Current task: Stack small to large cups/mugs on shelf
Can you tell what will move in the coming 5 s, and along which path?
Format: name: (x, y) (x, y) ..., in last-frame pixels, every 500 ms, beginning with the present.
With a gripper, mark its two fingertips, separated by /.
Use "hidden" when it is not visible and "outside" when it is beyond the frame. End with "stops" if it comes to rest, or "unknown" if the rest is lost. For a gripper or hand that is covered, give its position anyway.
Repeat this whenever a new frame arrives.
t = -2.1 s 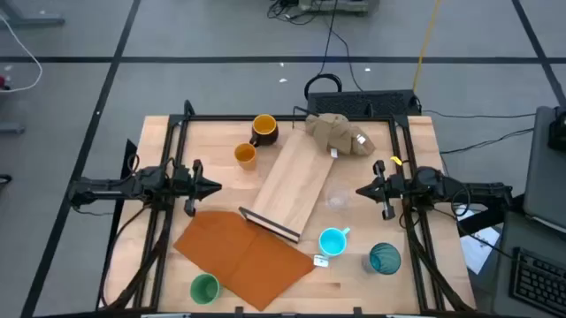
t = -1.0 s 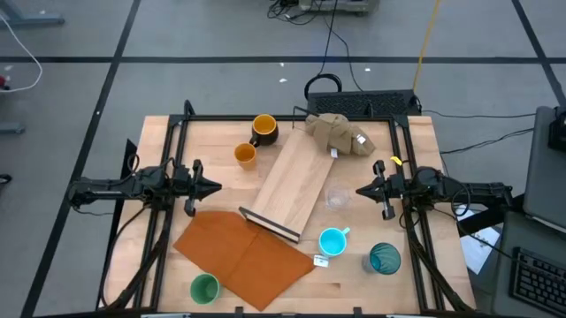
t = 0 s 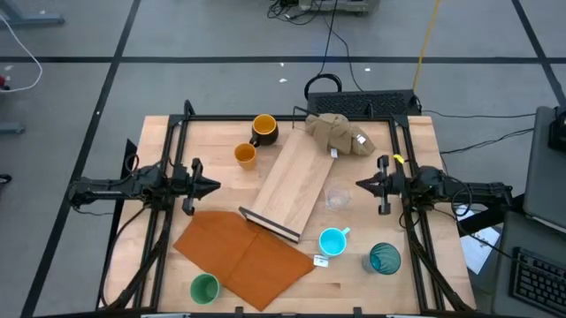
robot's left gripper: (220, 184)/(220, 186) (216, 175)/(216, 176) (210, 168)/(210, 169) (201, 149)/(200, 150) (212, 132)/(214, 136) (231, 123)/(235, 129) (239, 117)/(243, 124) (257, 134)/(259, 140) (259, 126)/(262, 132) stops
robot's right gripper: (355, 186)/(355, 186) (362, 178)/(362, 178) (382, 168)/(382, 168) (394, 158)/(393, 158) (384, 151)/(379, 146) (383, 158)/(374, 151) (381, 165)/(372, 159) (380, 178)/(370, 173) (366, 192)/(357, 187) stops

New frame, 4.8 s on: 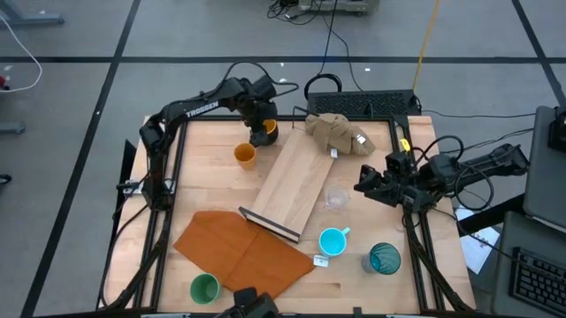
black mug with yellow interior: (264, 130) (264, 130) (264, 130) (264, 130) (264, 130) (260, 130) (263, 122) (273, 132) (283, 141) (288, 148) (293, 154)
robot's left gripper: (262, 129)/(264, 135) (263, 127)/(265, 133) (264, 129)/(266, 135) (263, 130)/(265, 136) (263, 135)/(265, 140) (262, 137)/(262, 138) (267, 128)/(267, 129) (268, 134)/(268, 135) (283, 149)/(283, 149) (291, 152)/(291, 153) (300, 156)/(301, 157)
robot's right gripper: (364, 194)/(354, 189) (363, 193)/(354, 187) (365, 195)/(356, 189) (367, 196)/(357, 191) (367, 195)/(357, 190) (366, 196)/(356, 191) (365, 197)/(356, 191) (365, 197)/(356, 191) (366, 197)/(356, 191) (360, 201)/(351, 195) (337, 197)/(335, 191)

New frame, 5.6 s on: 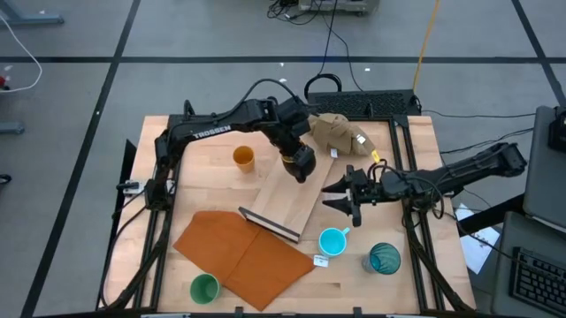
black mug with yellow interior: (298, 161) (306, 167) (308, 173) (309, 173) (306, 181) (306, 186) (310, 170) (316, 155) (324, 148) (331, 145) (324, 151)
robot's left gripper: (305, 161)/(305, 162) (312, 167)/(313, 168) (314, 173)/(315, 174) (314, 172)/(315, 173) (314, 174)/(316, 175) (315, 170)/(318, 172) (319, 163)/(321, 165) (300, 124)/(302, 127) (295, 122)/(297, 124) stops
robot's right gripper: (322, 200)/(321, 190) (315, 199)/(316, 189) (313, 193)/(315, 183) (307, 198)/(308, 189) (298, 203)/(298, 201) (302, 209)/(302, 208) (301, 201)/(301, 200) (305, 175)/(305, 174) (311, 170)/(311, 169) (316, 163)/(316, 162) (308, 170)/(308, 169)

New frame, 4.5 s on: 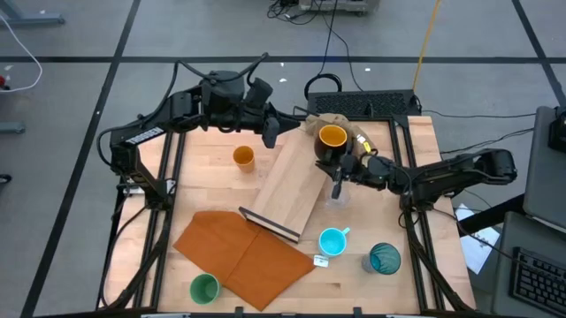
black mug with yellow interior: (331, 145) (324, 151) (320, 155) stops
robot's right gripper: (316, 163)/(316, 162) (308, 170)/(308, 169) (306, 172)/(306, 172) (307, 170)/(307, 170) (306, 172)/(306, 171) (305, 173)/(306, 171) (306, 175)/(307, 172) (307, 175)/(308, 172) (306, 177)/(309, 170) (308, 178)/(310, 171) (313, 178)/(315, 171)

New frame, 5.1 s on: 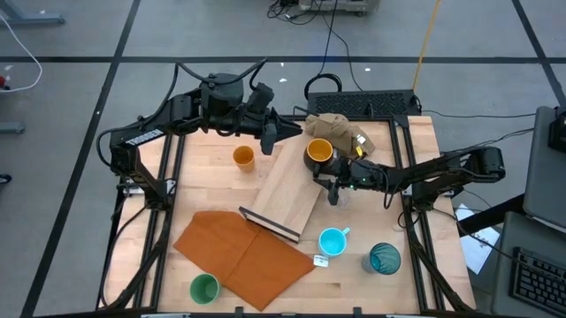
robot's left gripper: (300, 127)/(302, 130) (299, 126)/(300, 130) (292, 137)/(293, 140) (304, 158)/(306, 161) (310, 168)/(312, 171) (311, 165)/(314, 168) (312, 166)/(314, 170) (312, 171)/(313, 175) (312, 178)/(313, 182) (314, 182)/(315, 187) (315, 183)/(316, 188)
robot's right gripper: (314, 178)/(316, 171) (324, 178)/(326, 170) (337, 178)/(338, 171) (366, 188)/(360, 183) (384, 209)/(374, 205) (381, 239)/(376, 232) (385, 250)/(385, 242) (386, 246)/(386, 238) (384, 248)/(384, 240) stops

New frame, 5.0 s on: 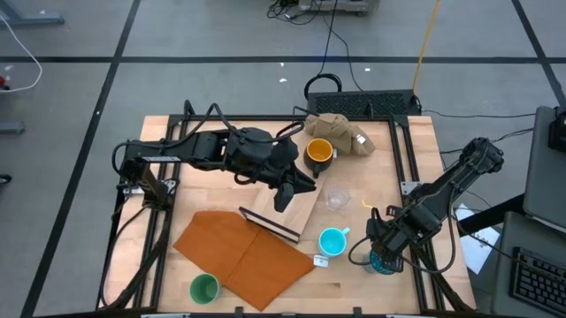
tall translucent teal tumbler: (382, 259) (381, 260) (369, 252) (361, 251) (353, 252) (345, 255) (337, 261) (330, 268) (328, 266) (327, 263) (327, 260)
robot's left gripper: (315, 183)/(316, 188) (315, 183)/(316, 188) (315, 188)/(315, 192) (314, 187)/(316, 199) (303, 219)/(306, 234) (307, 245)/(312, 263) (306, 257)/(309, 276) (305, 261)/(309, 279) (307, 271)/(311, 288) stops
robot's right gripper: (386, 247)/(386, 244) (385, 246)/(386, 246) (379, 235)/(379, 235) (374, 237)/(374, 237) (367, 227)/(367, 227) (357, 230)/(357, 230) (344, 237)/(344, 237) (335, 237)/(335, 237) (333, 233)/(333, 233) (331, 229)/(331, 229) (330, 228)/(330, 228)

